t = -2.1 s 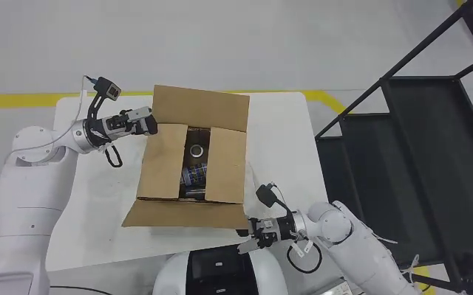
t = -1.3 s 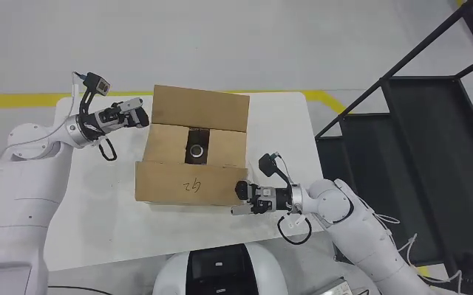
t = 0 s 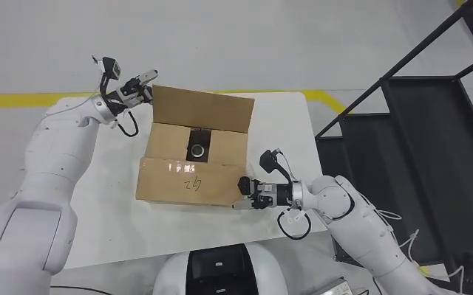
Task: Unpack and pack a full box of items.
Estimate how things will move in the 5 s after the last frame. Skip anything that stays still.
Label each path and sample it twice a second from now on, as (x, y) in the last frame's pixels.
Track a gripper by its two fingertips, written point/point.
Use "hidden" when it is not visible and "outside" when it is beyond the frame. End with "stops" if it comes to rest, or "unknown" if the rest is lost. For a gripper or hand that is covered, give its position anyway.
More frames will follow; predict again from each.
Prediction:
clear tape strip: (252, 176) (251, 178) (251, 178) (251, 178) (251, 178) (251, 178) (251, 178) (251, 178) (251, 178) (255, 176) (268, 169)
robot's left gripper: (160, 92)/(155, 72) (168, 106)/(159, 87) (168, 138)/(166, 124) (163, 148)/(165, 133) (164, 143)/(158, 125) (164, 140)/(155, 120) (162, 147)/(157, 128) (157, 153)/(161, 139) (160, 153)/(165, 139) stops
robot's right gripper: (233, 207)/(239, 184) (227, 203)/(237, 180) (232, 197)/(243, 175) (242, 191)/(253, 172) (235, 193)/(247, 173) (246, 192)/(257, 167) (235, 195)/(245, 171) (248, 198)/(257, 177) (236, 217)/(248, 198) (229, 200)/(244, 189) (245, 175)/(258, 174)

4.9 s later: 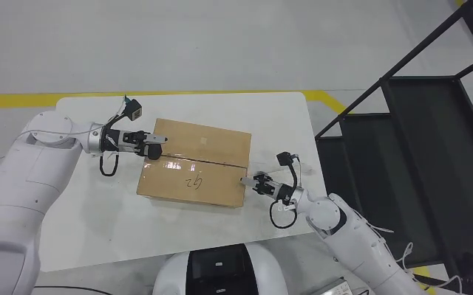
clear tape strip: (267, 171) (271, 160) (269, 153) (261, 153) (253, 152) (242, 152) (232, 151) (227, 151) (220, 155) (212, 158) (205, 159)
robot's left gripper: (160, 153)/(165, 139) (160, 153)/(165, 139) (160, 153)/(165, 139) (162, 152)/(168, 138) (159, 153)/(167, 139) (157, 154)/(164, 140) (157, 154)/(163, 140) (156, 153)/(161, 139) (146, 138)/(139, 122) (139, 139)/(129, 123) (130, 139)/(117, 122)
robot's right gripper: (240, 179)/(255, 177) (260, 161)/(267, 162) (278, 150)/(277, 147) (272, 145)/(273, 143) (241, 150)/(242, 150) (222, 151)/(222, 151) (210, 154)/(210, 154) (205, 156)/(206, 156) (189, 175)/(208, 158) (170, 174)/(191, 157) (157, 160)/(179, 152)

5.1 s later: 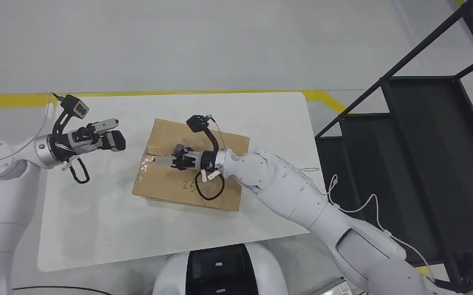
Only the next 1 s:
robot's left gripper: (128, 138)/(115, 121) (123, 140)/(110, 123) (116, 143)/(101, 127)
robot's right gripper: (154, 160)/(176, 152) (143, 160)/(167, 152) (128, 153)/(156, 147)

